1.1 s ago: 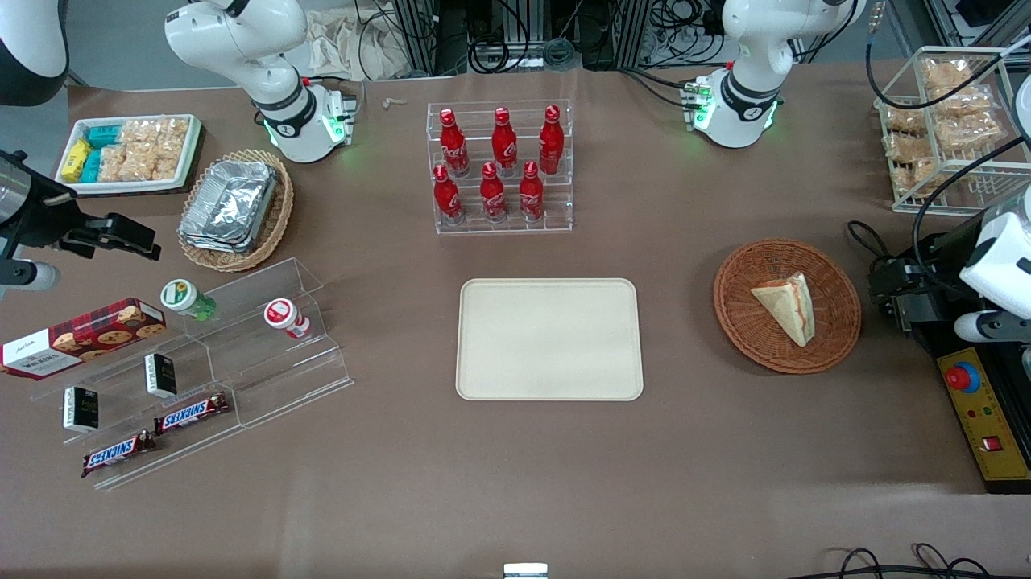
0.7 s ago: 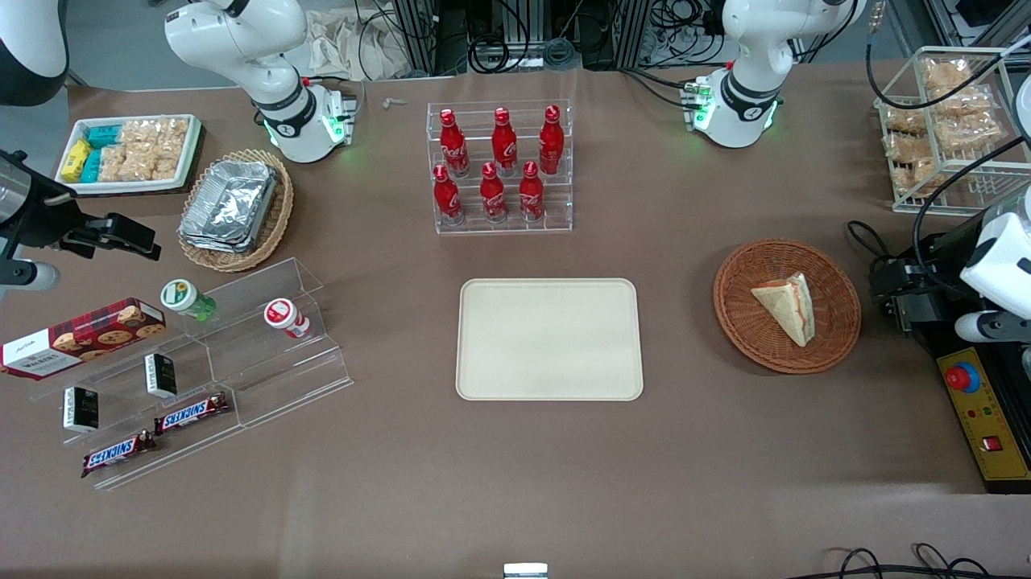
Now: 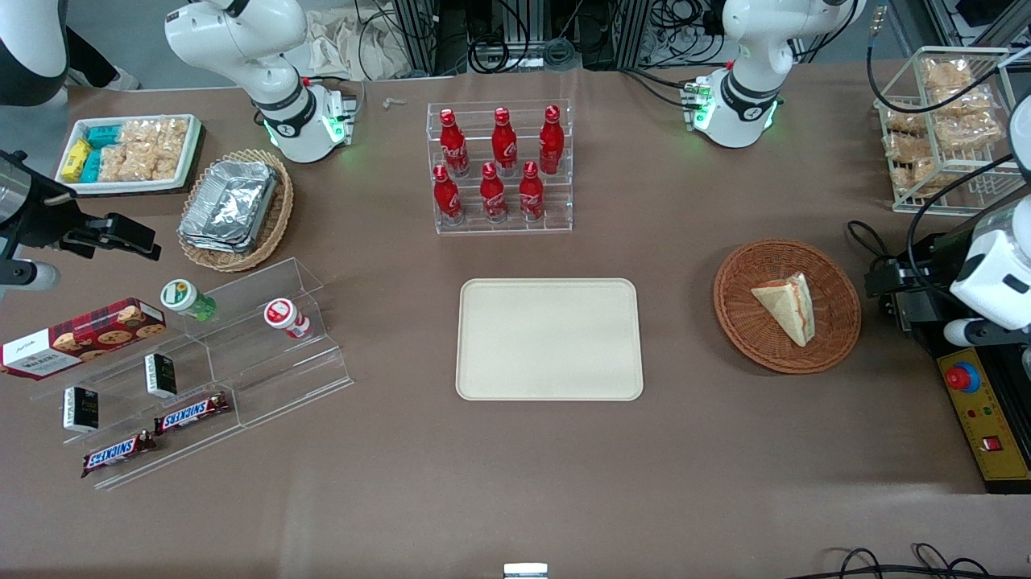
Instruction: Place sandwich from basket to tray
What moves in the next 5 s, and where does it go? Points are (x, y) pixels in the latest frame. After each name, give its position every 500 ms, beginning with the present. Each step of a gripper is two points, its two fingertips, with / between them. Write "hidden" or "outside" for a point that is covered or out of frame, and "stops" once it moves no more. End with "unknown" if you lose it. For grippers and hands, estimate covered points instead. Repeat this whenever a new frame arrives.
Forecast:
triangular sandwich: (786, 307) (786, 307) (786, 307) (786, 307) (786, 307) (786, 307) (786, 307) (813, 315) (780, 322) (730, 329) (689, 335)
gripper: (871, 293)/(935, 287) (854, 281)/(914, 272) (820, 282)/(873, 273) (797, 292)/(843, 278) (781, 289)/(824, 276) (776, 296)/(811, 283) (785, 294)/(794, 290) (806, 299)/(813, 295) (813, 306)/(821, 303) (754, 311)/(762, 309) (673, 309)/(681, 308)

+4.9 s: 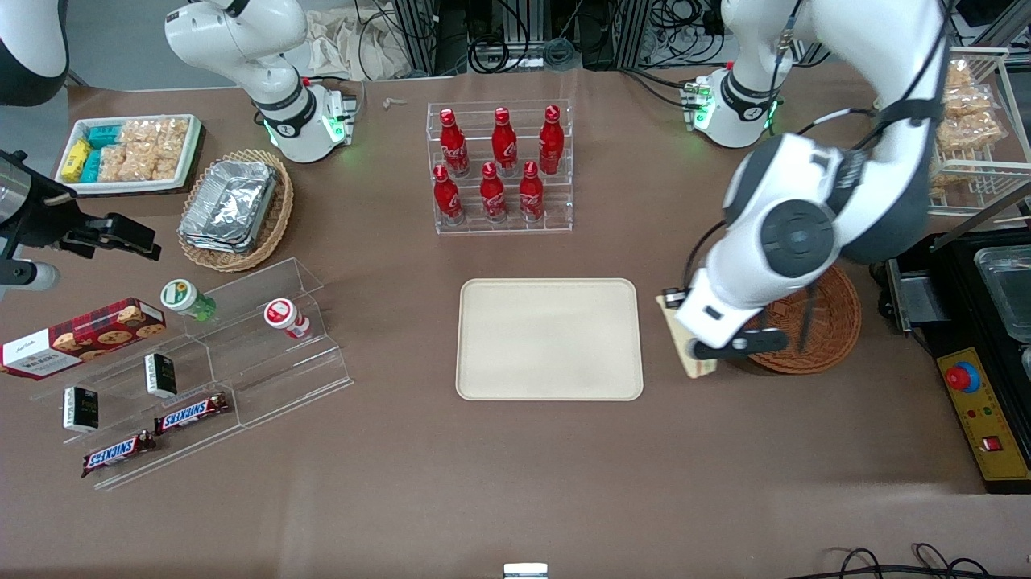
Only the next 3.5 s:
triangular sandwich: (689, 335) hidden hidden hidden (622, 331) stops
gripper: (689, 308)/(697, 307) (638, 312)/(645, 312) (625, 311)/(631, 311) (621, 313)/(639, 315) (653, 317)/(703, 317) (738, 312)/(797, 305) (838, 303)/(904, 303) (868, 305)/(935, 302)

